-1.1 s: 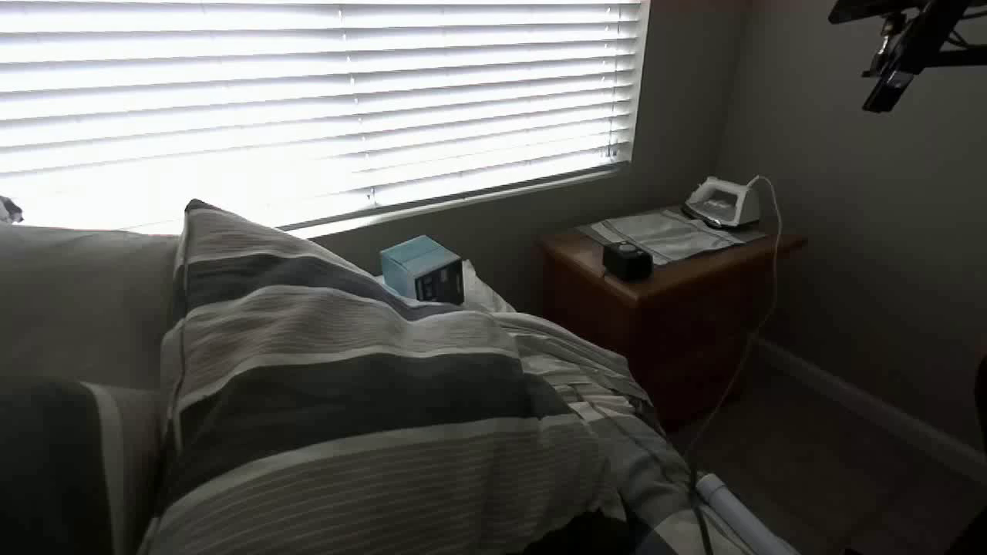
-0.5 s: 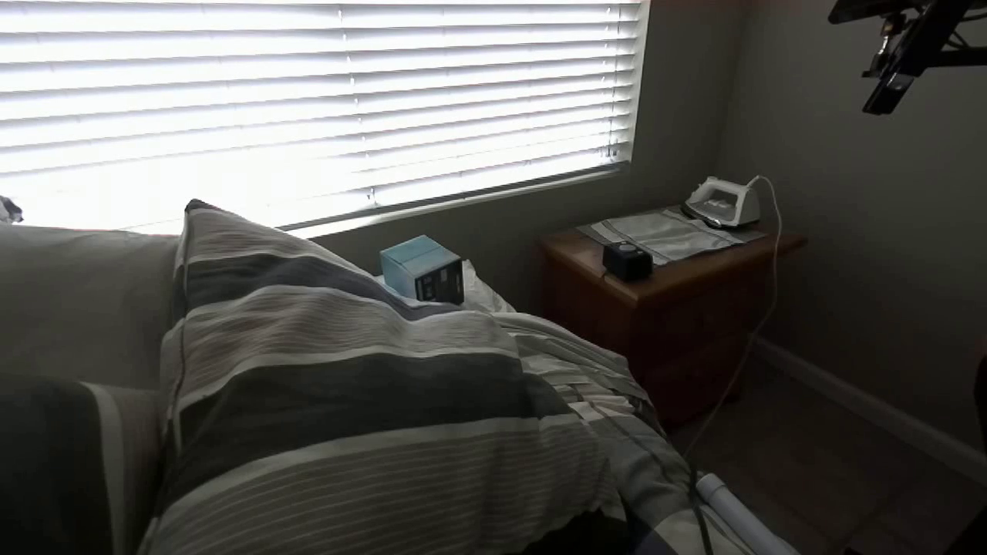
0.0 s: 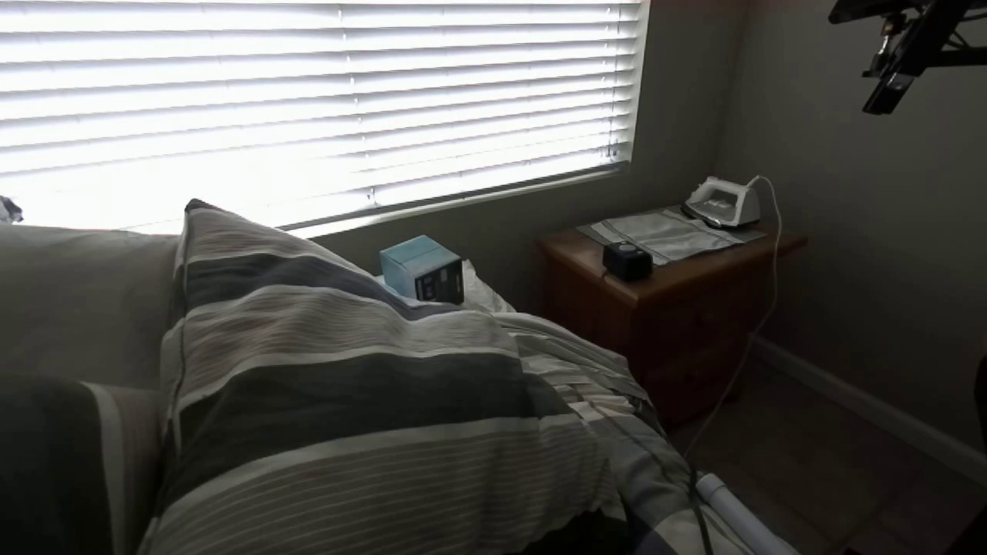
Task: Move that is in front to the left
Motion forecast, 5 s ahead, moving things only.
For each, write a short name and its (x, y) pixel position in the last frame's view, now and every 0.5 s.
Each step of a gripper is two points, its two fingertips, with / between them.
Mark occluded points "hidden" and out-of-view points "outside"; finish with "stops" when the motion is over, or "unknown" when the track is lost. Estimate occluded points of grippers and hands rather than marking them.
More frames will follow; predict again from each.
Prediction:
black robot gripper: (874, 113)/(888, 109) (854, 110)/(868, 107) (816, 122)/(834, 117) (770, 178)/(808, 162) (713, 194)/(757, 179) (709, 197)/(755, 181) (617, 219)/(687, 197) (477, 251)/(579, 226) (305, 301)/(437, 280) (154, 366)/(309, 336) (180, 402)/(292, 352)

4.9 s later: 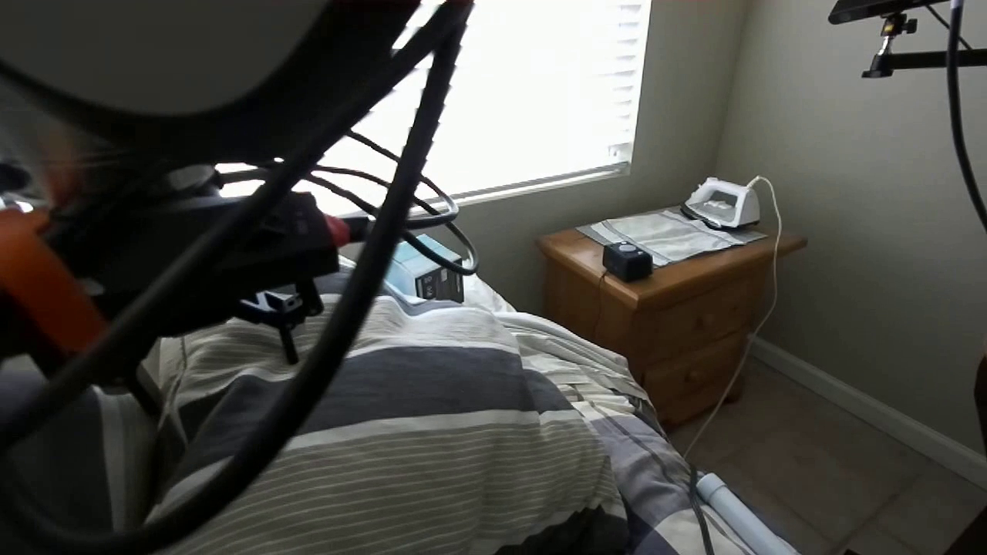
gray striped pillow: (367, 412) (376, 422) (395, 389) (383, 290) (371, 178) (353, 162) (350, 189) (325, 184) (313, 193) (302, 203) (325, 236)
black robot gripper: (163, 419)/(293, 362) (226, 353)/(289, 323) (264, 256)/(297, 240) (294, 103)/(316, 97) outside outside outside (250, 43)/(269, 38) (236, 59)/(255, 53) (221, 74)/(241, 68) (176, 40)/(259, 23)

